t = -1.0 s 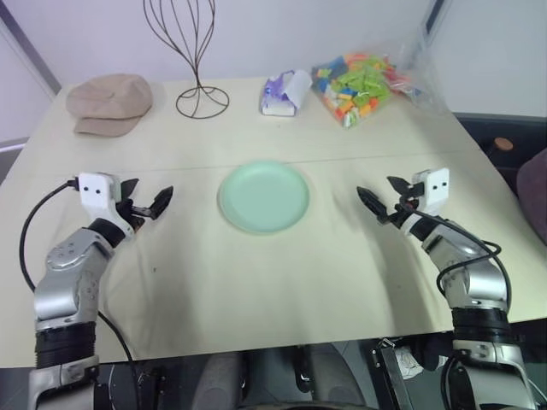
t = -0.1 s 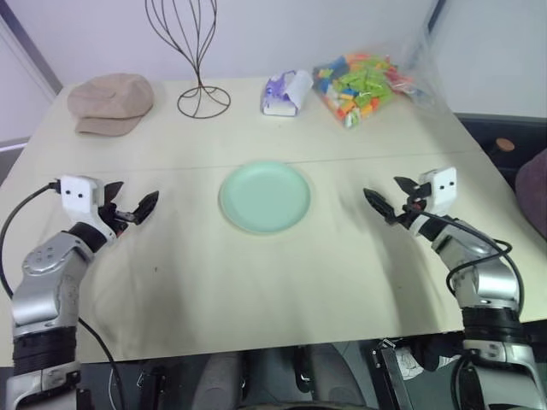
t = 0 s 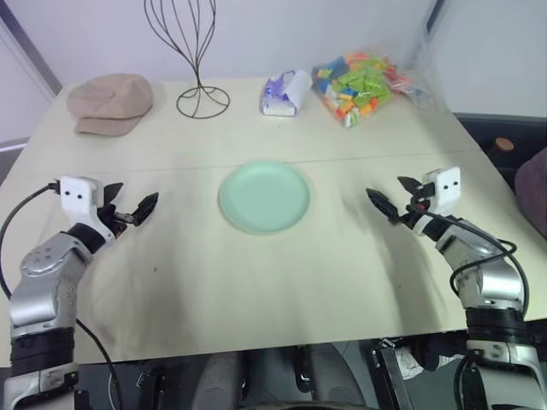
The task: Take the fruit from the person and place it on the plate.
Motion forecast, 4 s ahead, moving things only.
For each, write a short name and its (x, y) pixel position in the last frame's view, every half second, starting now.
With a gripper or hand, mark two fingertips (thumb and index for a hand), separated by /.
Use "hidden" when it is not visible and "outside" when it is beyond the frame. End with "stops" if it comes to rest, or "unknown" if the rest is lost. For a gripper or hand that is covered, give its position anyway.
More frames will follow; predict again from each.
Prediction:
green and yellow mango: hidden hidden (347, 99) (340, 100) (336, 95) (331, 111) (319, 140) (289, 175) (268, 194)
left gripper: (123, 183)/(159, 192) (123, 184)/(159, 194) (123, 186)/(158, 195) (139, 175)/(169, 190) (170, 148)/(195, 170) (178, 151)/(202, 174) (175, 163)/(201, 186) (176, 189)/(200, 212) (175, 195)/(199, 218)
right gripper: (397, 177)/(366, 188) (398, 178)/(366, 189) (398, 179)/(367, 191) (398, 179)/(367, 191) (389, 139)/(362, 151) (360, 138)/(336, 150) (332, 155)/(312, 167) (296, 179)/(278, 194) (274, 188)/(260, 210)
person's hand: outside outside (354, 91)/(327, 91) (344, 93)/(319, 92) (337, 86)/(314, 87) (341, 74)/(321, 79) (343, 58)/(331, 69) (360, 56)/(352, 53) outside

